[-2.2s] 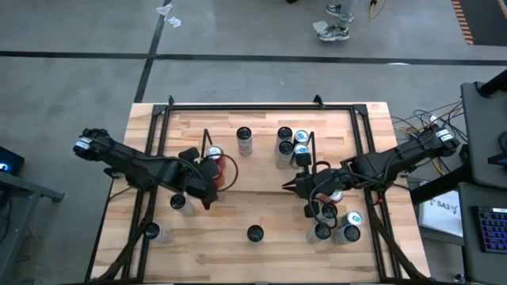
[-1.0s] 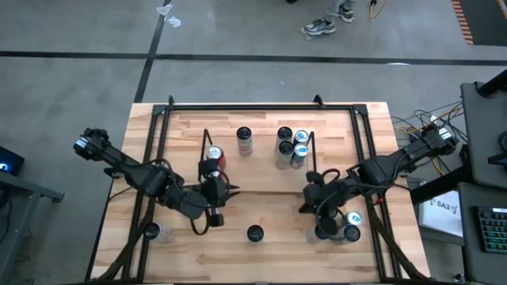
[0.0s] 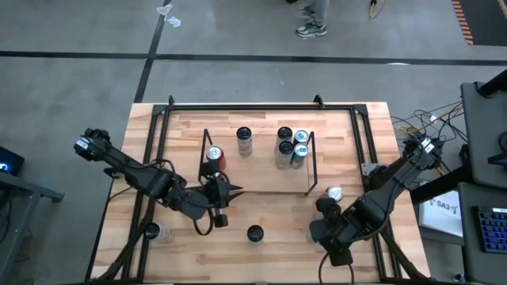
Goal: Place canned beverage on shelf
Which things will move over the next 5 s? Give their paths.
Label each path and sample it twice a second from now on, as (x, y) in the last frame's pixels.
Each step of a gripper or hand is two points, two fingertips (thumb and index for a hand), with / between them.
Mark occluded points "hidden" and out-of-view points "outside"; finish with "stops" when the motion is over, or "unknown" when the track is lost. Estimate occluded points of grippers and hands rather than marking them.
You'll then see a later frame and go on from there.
silver can with black lid: (319, 234) (319, 234) (319, 234) (319, 233) (319, 233) hidden (294, 203) (282, 193) (271, 183) (269, 185) (266, 181)
robot's left gripper: (243, 189)/(244, 192) (255, 203)/(255, 206) (256, 204)/(256, 206) (256, 204)/(256, 206) (257, 204)/(257, 207) (258, 204)/(258, 206) (260, 198)/(260, 202) (259, 179)/(263, 194) (263, 170)/(268, 189) (265, 173)/(269, 187) (259, 168)/(265, 181)
robot's right gripper: (320, 237)/(320, 237) (320, 235)/(320, 232) (324, 241)/(320, 221) (323, 244)/(319, 222) (322, 240)/(318, 220) (317, 233)/(314, 218) (300, 207)/(297, 191) (283, 192)/(280, 177) (277, 192)/(275, 176) (274, 193)/(272, 178) (272, 194)/(271, 172)

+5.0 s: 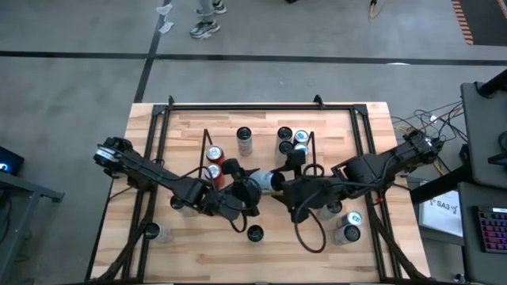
silver can with black lid: (266, 181) (255, 180) (252, 178) (252, 178) (253, 178) (262, 170) (265, 165) (260, 167) (256, 168) stops
robot's left gripper: (259, 168)/(265, 181) (254, 169)/(261, 182) (255, 168)/(263, 182) (256, 167)/(263, 180) (255, 167)/(264, 182) (253, 164)/(265, 185) (237, 158)/(249, 176) (222, 150)/(232, 166) (218, 149)/(228, 165) stops
robot's right gripper: (272, 194)/(271, 172) (282, 181)/(285, 158) (260, 196)/(264, 173) (246, 189)/(251, 165) (245, 184)/(249, 167) (253, 176)/(257, 158) (265, 166)/(270, 148) (258, 163)/(264, 149) (247, 170)/(253, 157) stops

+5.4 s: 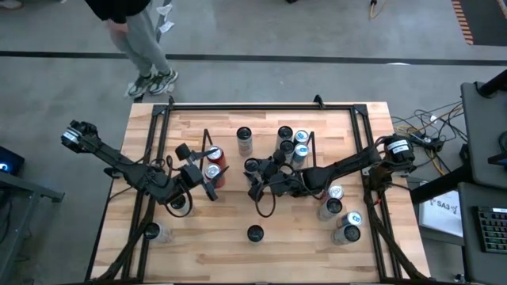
hand on the left: (127, 29)/(123, 34) (100, 34)/(112, 28) outside outside outside outside outside outside outside outside outside
robot's right gripper: (245, 171)/(252, 161) (245, 170)/(252, 160) (245, 170)/(252, 160) (243, 172)/(255, 156) (241, 165)/(253, 147) (251, 170)/(255, 160) (257, 168)/(257, 168) (261, 160)/(261, 160) (261, 154)/(261, 154) (259, 160)/(259, 160) (261, 148)/(261, 148)

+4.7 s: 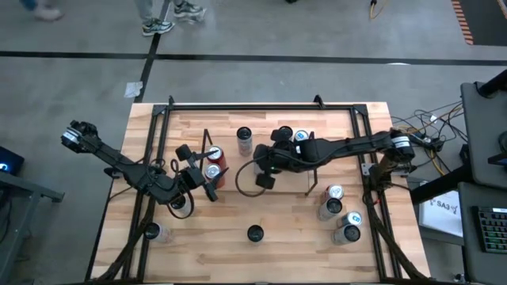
robot's left gripper: (219, 151)/(228, 166) (219, 151)/(228, 166) (219, 151)/(228, 166) (219, 151)/(228, 166) (219, 151)/(228, 166) (219, 151)/(228, 166) (229, 165)/(233, 183) (255, 174)/(256, 176) (259, 174)/(259, 174) (261, 167)/(261, 167) (265, 163)/(265, 163)
robot's right gripper: (258, 157)/(258, 157) (261, 147)/(261, 147) (259, 149)/(259, 149) (252, 172)/(252, 172) (255, 165)/(255, 165) (255, 161)/(255, 161) (258, 165)/(258, 165) (279, 154)/(279, 154) (280, 156)/(280, 156) (281, 158)/(281, 158) (277, 157)/(277, 157)

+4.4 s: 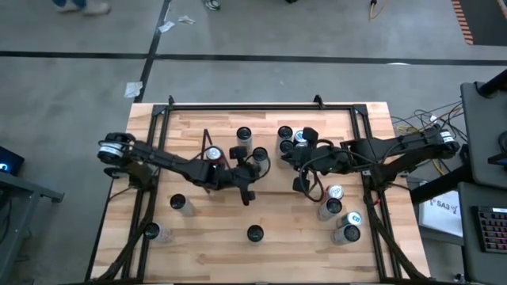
silver can with black lid: (260, 161) (260, 159) (260, 157) (261, 156) (262, 155) (264, 154) (265, 153) (265, 151) (265, 148) stops
hand on the left: outside outside outside outside (145, 26)/(141, 29) (132, 74)/(128, 77) (134, 82)/(130, 85) (139, 81)/(135, 83) (151, 44)/(147, 48) outside outside
robot's left gripper: (260, 168)/(260, 168) (264, 161)/(264, 161) (258, 163)/(258, 163) (240, 160)/(240, 160) (232, 156)/(232, 156) stops
robot's right gripper: (281, 158)/(281, 158) (281, 158)/(281, 158) (263, 149)/(263, 148) (254, 149)/(254, 149) (258, 148)/(258, 148) (261, 145)/(261, 145) (269, 156)/(269, 156) (270, 152)/(270, 152) (269, 147)/(269, 147) (265, 146)/(265, 146) (266, 143)/(266, 143)

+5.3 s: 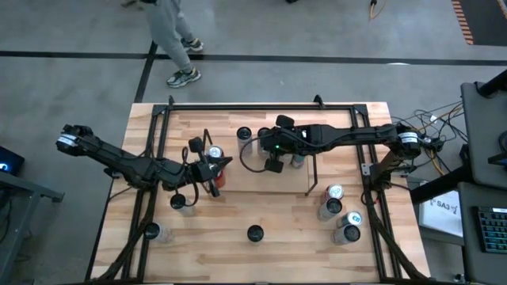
hand on the left: outside (130, 25)/(122, 30) (151, 7)/(144, 11) (164, 4)/(159, 7) outside (291, 29)/(285, 36) (420, 9)/(417, 17) outside outside outside outside
robot's right gripper: (266, 142)/(266, 142) (281, 141)/(281, 141) (297, 145)/(297, 145) (293, 148)/(293, 148) (289, 145)/(289, 145) (280, 148)/(280, 148) (283, 149)/(283, 149) (263, 144)/(263, 144) (261, 144)/(261, 144) (261, 144)/(261, 144) (274, 173)/(274, 173)

